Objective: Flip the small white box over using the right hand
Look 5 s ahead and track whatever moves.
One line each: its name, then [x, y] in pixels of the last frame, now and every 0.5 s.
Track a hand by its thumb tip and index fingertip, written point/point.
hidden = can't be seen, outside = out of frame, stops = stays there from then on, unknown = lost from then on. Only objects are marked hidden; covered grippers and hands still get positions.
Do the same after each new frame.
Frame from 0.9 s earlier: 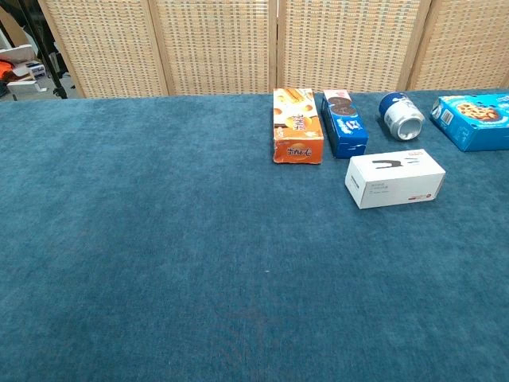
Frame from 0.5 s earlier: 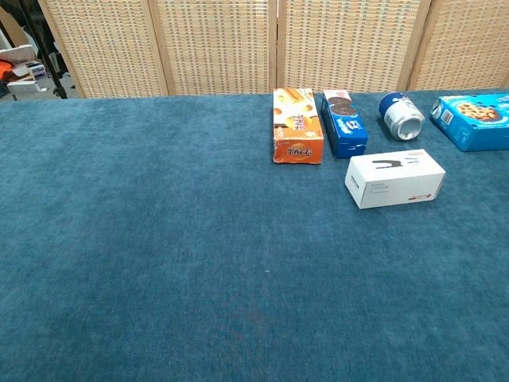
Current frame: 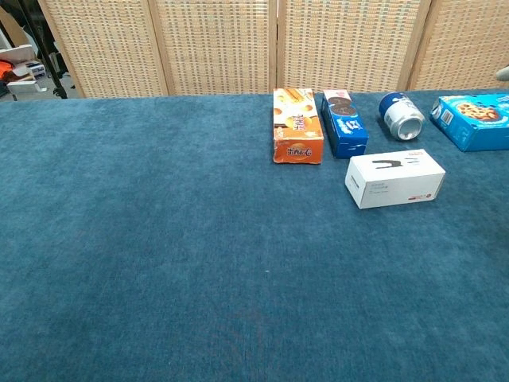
small white box: [395, 178] [394, 178] [388, 175] [388, 172] [421, 180] [425, 196] [424, 204] [420, 203] [417, 198] [439, 204] [441, 214]
five-fingered robot hand: [507, 147]/[497, 76] [455, 181]/[408, 121] [419, 175]/[393, 148] [420, 172]/[395, 148] [458, 169]/[423, 153] [460, 173]/[419, 155] [466, 179]/[413, 147] [459, 203]/[398, 151] [429, 204]/[397, 170] [448, 202]/[416, 176] [454, 199]/[409, 177]

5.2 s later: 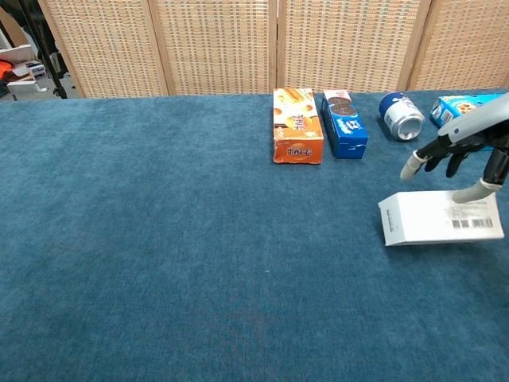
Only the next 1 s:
small white box: [440, 217] [429, 212] [429, 212]
five-fingered robot hand: [454, 198]/[402, 177] [462, 189]/[400, 135] outside

